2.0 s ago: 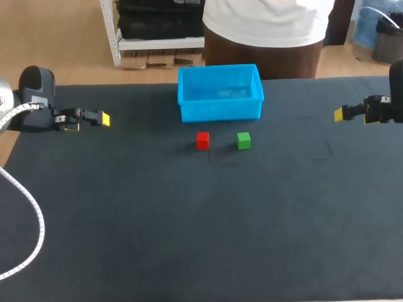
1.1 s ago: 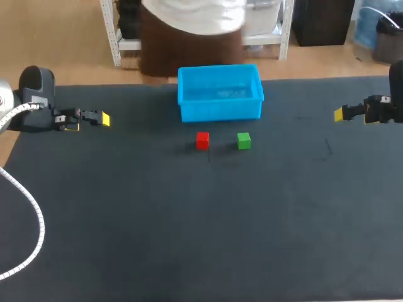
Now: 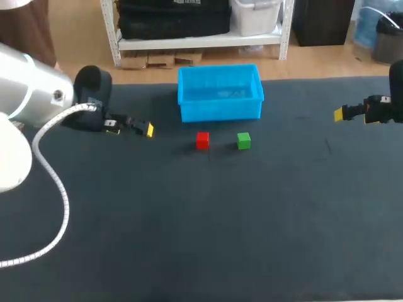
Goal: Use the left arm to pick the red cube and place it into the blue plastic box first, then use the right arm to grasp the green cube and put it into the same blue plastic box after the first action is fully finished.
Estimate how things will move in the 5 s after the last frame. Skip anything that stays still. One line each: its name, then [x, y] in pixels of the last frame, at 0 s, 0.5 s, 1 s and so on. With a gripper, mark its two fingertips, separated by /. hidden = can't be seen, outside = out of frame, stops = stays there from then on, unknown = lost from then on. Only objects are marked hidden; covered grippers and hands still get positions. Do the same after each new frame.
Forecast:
robot's left gripper: [119, 130]/[149, 133] [125, 123]/[157, 124] [133, 121]/[166, 125] [153, 121]/[187, 123] [160, 126]/[196, 127] [175, 126]/[210, 126] [172, 129]/[207, 129] [182, 129]/[216, 127] [181, 129]/[214, 129] [184, 137]/[216, 138] [184, 141]/[216, 141]

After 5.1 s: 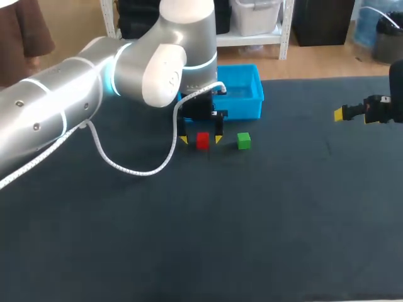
red cube: [203, 141] [202, 142] [202, 139] [198, 120] [193, 99] [194, 95] [194, 92] [195, 88] [196, 85] [196, 87] [197, 90]
robot's left gripper: [186, 141]/[214, 141] [196, 141]/[207, 141] [196, 139]/[207, 139] [191, 120]/[203, 120] [187, 100]/[199, 100] [189, 97]/[200, 97] [192, 88]/[203, 88] [192, 84]/[203, 83] [191, 83]/[202, 82] [190, 88]/[201, 88] [191, 90]/[203, 89]

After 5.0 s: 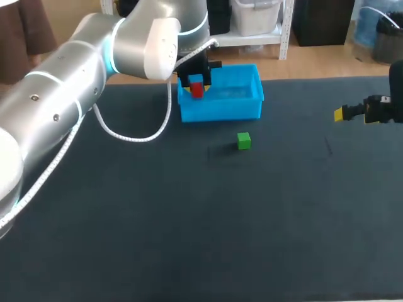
robot's left gripper: [191, 90]/[203, 89] [182, 84]/[213, 82] [175, 86]/[208, 86] [155, 89]/[186, 90] [128, 113]/[158, 111] [103, 137]/[133, 136] [89, 145]/[118, 144] [102, 127]/[130, 130] [100, 124]/[128, 130] stops
robot's right gripper: [338, 118]/[367, 120] [338, 118]/[367, 120] [338, 118]/[367, 120] [338, 118]/[367, 120] [338, 118]/[367, 120] [338, 118]/[367, 120] [338, 118]/[367, 120] [338, 118]/[367, 120] [338, 118]/[367, 120] [338, 118]/[367, 120] [315, 117]/[344, 120]

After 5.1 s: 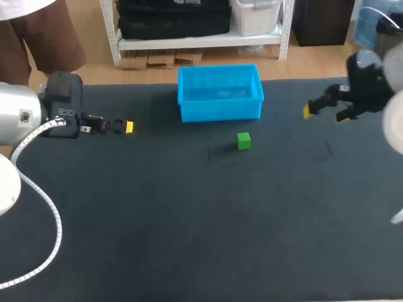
green cube: [244, 141] [244, 141] [244, 141] [244, 141] [244, 141] [244, 141] [244, 141] [244, 141] [244, 141] [246, 138] [248, 123]
robot's right gripper: [308, 116]/[337, 120] [278, 117]/[311, 120] [263, 118]/[298, 117] [260, 117]/[295, 116] [242, 125]/[275, 124] [232, 135]/[263, 134] [228, 140]/[258, 137] [227, 145]/[258, 141] [235, 147]/[252, 145] [241, 146]/[252, 145] [242, 126]/[254, 124]

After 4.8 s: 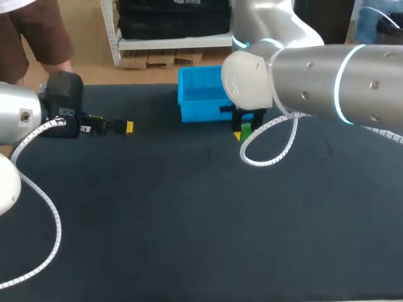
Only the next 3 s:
green cube: [247, 132] [250, 110] [253, 89] [257, 77] [249, 74] hidden hidden
robot's right gripper: [241, 138]/[252, 137] [247, 107]/[259, 105] [248, 96]/[260, 94] [251, 82]/[263, 80] [243, 80]/[254, 78] [238, 83]/[248, 81] [237, 83]/[247, 81]

